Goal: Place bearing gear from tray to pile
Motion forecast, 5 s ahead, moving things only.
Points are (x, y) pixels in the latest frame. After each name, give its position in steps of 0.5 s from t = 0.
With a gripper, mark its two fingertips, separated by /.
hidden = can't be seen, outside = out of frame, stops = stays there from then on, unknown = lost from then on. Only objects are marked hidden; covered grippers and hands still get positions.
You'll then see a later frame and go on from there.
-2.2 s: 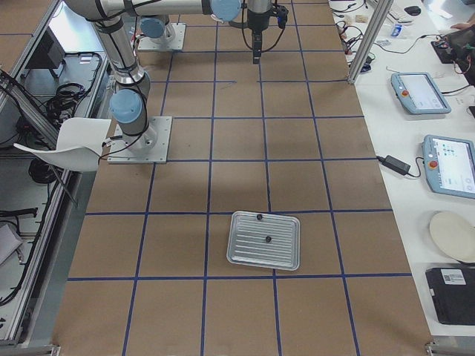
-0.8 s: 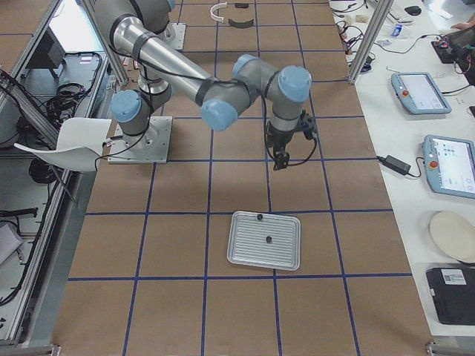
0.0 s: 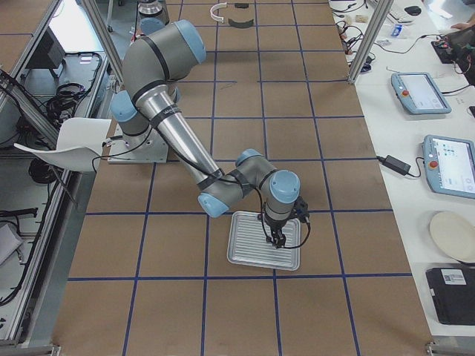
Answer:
small black bearing gear: (268, 239) (268, 239) (268, 239) hidden hidden hidden (286, 106) (272, 94) (256, 80) (246, 71) (246, 71)
right gripper: (278, 248)/(281, 244) (276, 251)/(279, 247) (274, 251)/(277, 247) (279, 230)/(282, 227) (287, 204)/(289, 202) (294, 178)/(296, 177) (286, 114)/(288, 112) (275, 96)/(277, 94) (264, 84)/(265, 81) (261, 94)/(263, 90) (270, 138)/(274, 134)

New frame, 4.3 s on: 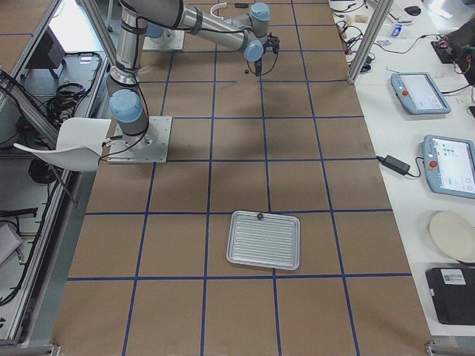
right gripper: (258, 76)/(258, 73) (266, 121)/(270, 117) (275, 165)/(281, 161) (270, 207)/(278, 203) (256, 217)/(265, 215) (254, 218)/(263, 217) (255, 218)/(264, 217) (256, 218)/(264, 217) (258, 217)/(263, 217) (259, 217)/(263, 216) (268, 195)/(271, 195)
left gripper: outside outside (250, 58)/(250, 56) (246, 67)/(246, 64) (246, 74)/(246, 71) (247, 74)/(247, 71) (248, 73)/(247, 70) (248, 72)/(247, 70) outside outside outside

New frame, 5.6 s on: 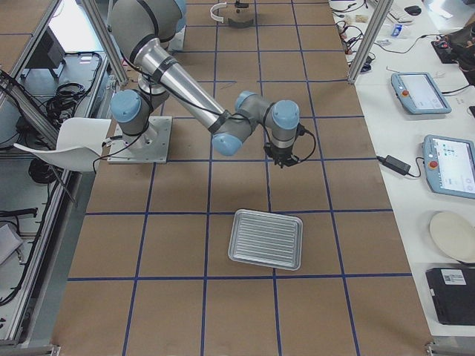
small black bearing gear: (281, 166) (280, 108) (265, 82) (253, 76) (253, 76) (254, 76) (254, 76) (254, 76) (254, 74) (255, 71) (256, 68)
right gripper: (281, 167)/(283, 166) (279, 109)/(281, 108) (264, 83)/(266, 82) (252, 77)/(253, 75) (268, 78)/(268, 75) (274, 76)/(275, 73) (272, 72)/(273, 69) (270, 68)/(271, 65) (269, 66)/(270, 63) stops
left gripper: (237, 13)/(237, 10) (235, 13)/(235, 11) outside outside outside outside outside (255, 79)/(255, 76) (255, 77)/(255, 74) (255, 73)/(255, 71) (256, 70)/(256, 68)

